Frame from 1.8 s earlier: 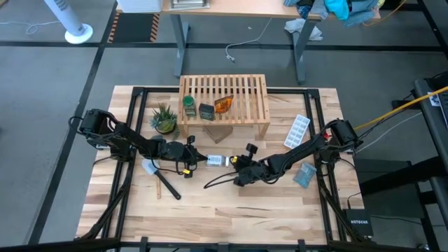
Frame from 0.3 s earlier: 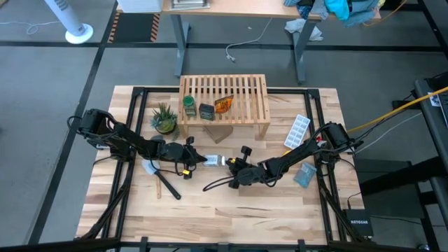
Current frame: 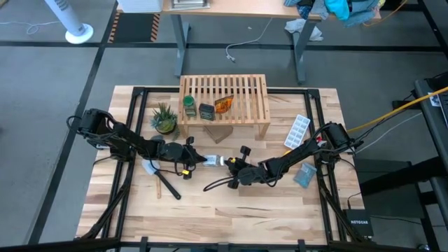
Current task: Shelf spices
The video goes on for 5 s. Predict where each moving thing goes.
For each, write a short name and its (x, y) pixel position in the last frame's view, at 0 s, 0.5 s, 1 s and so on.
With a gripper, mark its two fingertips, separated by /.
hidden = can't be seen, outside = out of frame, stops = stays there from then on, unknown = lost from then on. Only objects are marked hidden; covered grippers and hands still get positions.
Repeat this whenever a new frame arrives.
white-capped spice jar: (214, 160) (214, 166) (216, 171) stops
robot's left gripper: (204, 163)/(204, 163) (201, 167)/(201, 167) (200, 165)/(200, 165) (198, 158)/(198, 158) (182, 149)/(182, 149) (180, 150)/(180, 150) stops
robot's right gripper: (222, 160)/(222, 160) (214, 161)/(214, 161) (213, 159)/(213, 159) (231, 164)/(231, 164) (249, 170)/(249, 169) (236, 172)/(237, 171) (233, 180)/(235, 172) (221, 186)/(223, 175) (218, 182)/(221, 171) (216, 177)/(219, 166) (213, 177)/(216, 165)

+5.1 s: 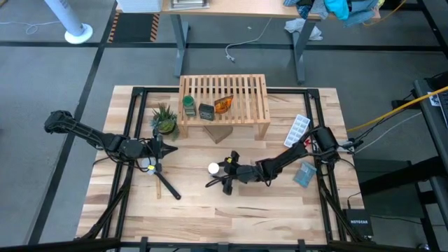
white-capped spice jar: (214, 170) (214, 167) (214, 165) (227, 152) (244, 132) (242, 112) stops
robot's left gripper: (178, 149)/(178, 149) (178, 149)/(178, 149) (178, 149)/(178, 149) (178, 149)/(178, 149) (178, 149)/(178, 149) (178, 149)/(178, 149) (178, 149)/(178, 149) (178, 150)/(178, 150) (178, 150)/(178, 150) (178, 150)/(178, 150) (173, 140)/(173, 140)
robot's right gripper: (212, 176)/(215, 165) (211, 173)/(213, 163) (208, 171)/(210, 162) (223, 161)/(225, 150) (242, 133)/(246, 123) (240, 115)/(242, 106) (238, 114)/(240, 104) (239, 115)/(240, 105) (237, 114)/(239, 100) (248, 112)/(248, 97) (272, 123)/(272, 109)

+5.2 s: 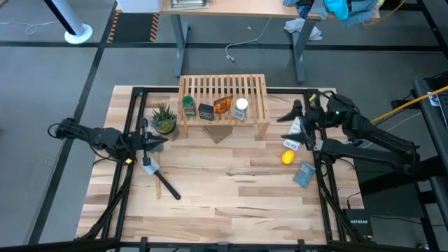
robot's left gripper: (169, 139)/(169, 139) (167, 143)/(167, 143) (171, 149)/(171, 149) (172, 150)/(172, 150) (172, 150)/(172, 150) (172, 150)/(172, 150) (172, 150)/(172, 150) (171, 150)/(171, 150) (172, 150)/(172, 150) (172, 150)/(172, 150) (172, 141)/(172, 141)
robot's right gripper: (281, 135)/(277, 120) (285, 150)/(278, 135) (284, 153)/(278, 139) (276, 151)/(272, 137) (275, 151)/(272, 138) (275, 152)/(272, 139) (275, 152)/(272, 139) (278, 162)/(273, 148) (285, 164)/(278, 149) (283, 162)/(277, 148) (278, 153)/(276, 139)

